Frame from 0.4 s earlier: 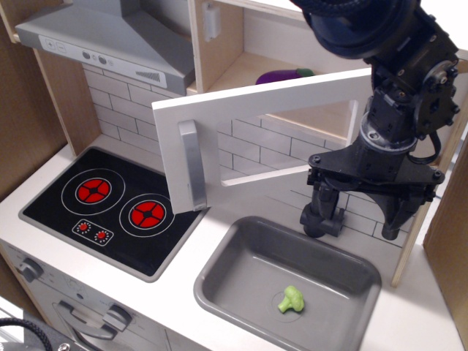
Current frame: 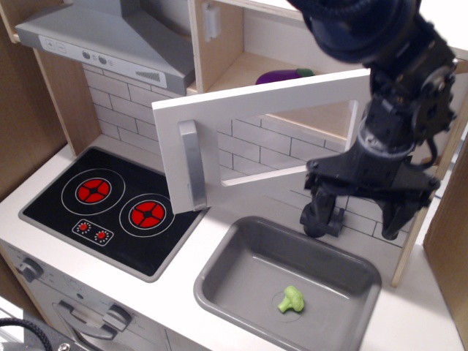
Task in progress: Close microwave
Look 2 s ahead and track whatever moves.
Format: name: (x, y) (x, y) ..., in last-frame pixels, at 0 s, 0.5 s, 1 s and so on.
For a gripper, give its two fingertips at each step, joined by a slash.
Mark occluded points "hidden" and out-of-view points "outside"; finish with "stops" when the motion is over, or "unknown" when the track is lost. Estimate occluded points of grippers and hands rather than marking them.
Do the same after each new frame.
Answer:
white microwave door: (303, 130) (304, 127) (306, 111) (313, 94) (323, 79)
black robot gripper: (321, 223)/(388, 235) (285, 218)/(350, 228) (247, 174)/(307, 177) (261, 150)/(316, 156) (271, 134)/(323, 140)

